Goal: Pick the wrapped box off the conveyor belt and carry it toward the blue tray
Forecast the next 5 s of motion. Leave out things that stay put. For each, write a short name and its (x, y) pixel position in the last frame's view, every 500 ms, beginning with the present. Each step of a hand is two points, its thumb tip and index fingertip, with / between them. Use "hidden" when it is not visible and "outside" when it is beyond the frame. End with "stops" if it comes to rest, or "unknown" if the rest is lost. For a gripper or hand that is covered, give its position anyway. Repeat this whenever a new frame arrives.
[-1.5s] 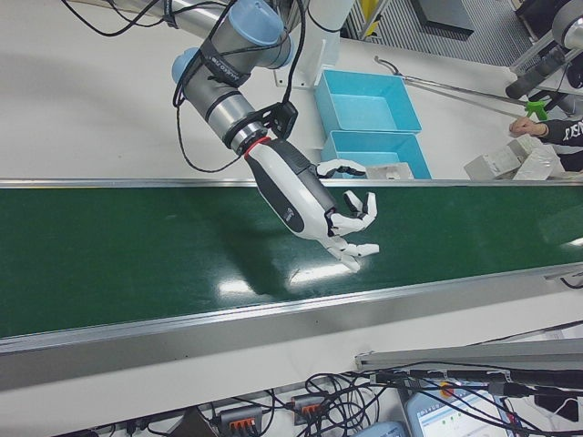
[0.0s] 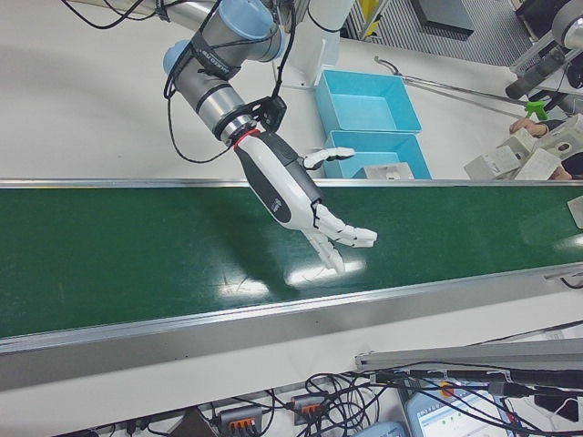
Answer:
plastic-wrapped white box: (578, 211) (575, 211) (573, 210) (571, 209) (569, 208) (566, 207) (562, 207) (558, 206) (555, 205) (549, 205) (544, 205)
white printed carton: (563, 139) (561, 134) (559, 128) (557, 125) (556, 126) (556, 127) (556, 126) (557, 129) (557, 131) (552, 125) (547, 119)
white five-fingered robot hand: (353, 152)/(376, 236) (347, 145)/(368, 233) (341, 138)/(361, 230) (338, 134)/(357, 227) (341, 136)/(360, 224) (343, 136)/(362, 222) (343, 134)/(363, 220) (341, 135)/(362, 221) (339, 138)/(359, 219) (336, 151)/(352, 205) (332, 164)/(346, 191)
human hand on the left: (519, 130)/(510, 132) (524, 129)/(514, 128) (528, 127)/(518, 124) stops
human hand on the right: (558, 164)/(549, 174) (554, 161)/(546, 167) (551, 158)/(542, 159) (549, 155)/(540, 155) (550, 153)/(540, 155) (550, 150)/(540, 155) (549, 151)/(541, 157) (550, 152)/(541, 158) (552, 152)/(543, 156) (563, 145)/(554, 146) (574, 138)/(565, 136)

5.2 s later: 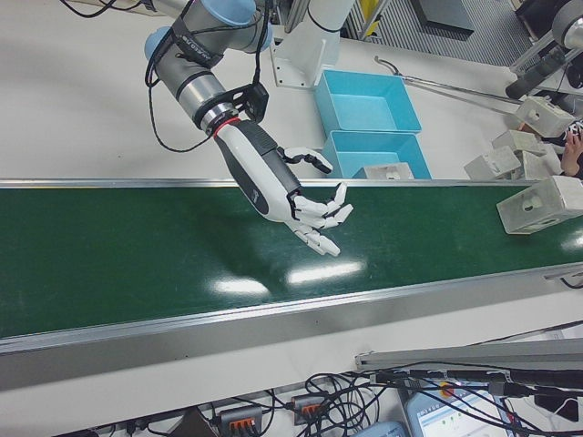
plastic-wrapped white box: (542, 205) (535, 205) (528, 205) (521, 206) (514, 206) (507, 206) (499, 207) (488, 207) (477, 207) (465, 207) (455, 208)
white printed carton: (545, 117) (547, 119) (550, 122) (552, 125) (553, 126) (553, 126) (554, 127) (555, 128) (558, 130) (562, 133) (561, 135)
small off-white carton: (515, 145) (515, 145) (515, 145) (515, 145) (515, 145) (515, 145) (515, 145) (516, 144) (523, 141) (529, 137) (528, 137)
white five-fingered robot hand: (331, 169)/(343, 185) (338, 163)/(355, 197) (346, 157)/(368, 209) (351, 153)/(376, 220) (347, 157)/(369, 230) (343, 161)/(362, 240) (329, 157)/(343, 244) (306, 146)/(314, 239) (309, 149)/(319, 239) (312, 153)/(324, 238) (318, 154)/(332, 238)
human hand on the right: (578, 136)/(569, 132) (569, 138)/(560, 139) (560, 141)/(551, 145) (553, 143)/(543, 150) (551, 146)/(540, 151) (549, 149)/(537, 151) (551, 150)/(537, 151) (558, 148)/(541, 151) (558, 149)/(539, 151) stops

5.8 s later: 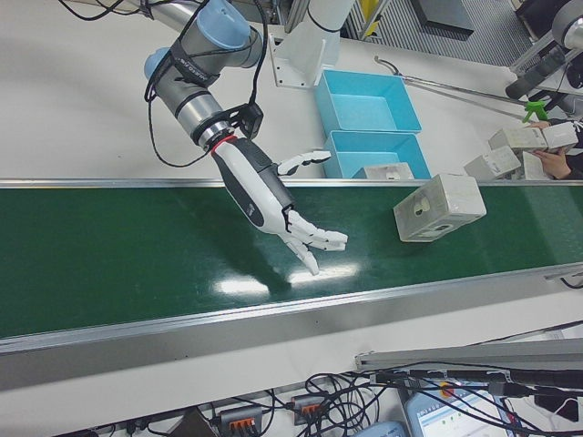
plastic-wrapped white box: (439, 208) (429, 208) (418, 208) (406, 208) (396, 208) (386, 208) (381, 204) (377, 198) (385, 172) (407, 127) (404, 126)
small off-white carton: (517, 140) (522, 139) (526, 139) (532, 138) (535, 138) (537, 138) (538, 138) (539, 138) (537, 137) stops
white five-fingered robot hand: (331, 155)/(347, 238) (333, 156)/(351, 236) (336, 158)/(355, 235) (336, 158)/(355, 235) (340, 161)/(359, 232) (344, 163)/(364, 228) (347, 166)/(374, 223) (349, 169)/(386, 218) (361, 148)/(403, 195) (385, 101)/(425, 154) (393, 92)/(429, 148)
human hand on the right: (561, 149)/(534, 151) (564, 148)/(538, 150) (566, 147)/(543, 149) (572, 144)/(553, 145) (569, 146)/(547, 148) (562, 149)/(536, 152) stops

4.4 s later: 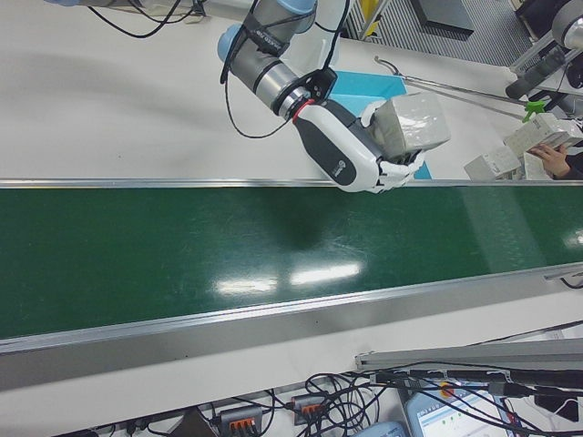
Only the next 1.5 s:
white five-fingered robot hand: (383, 103)/(424, 156) (392, 93)/(428, 149) (400, 84)/(433, 143) (406, 76)/(436, 137)

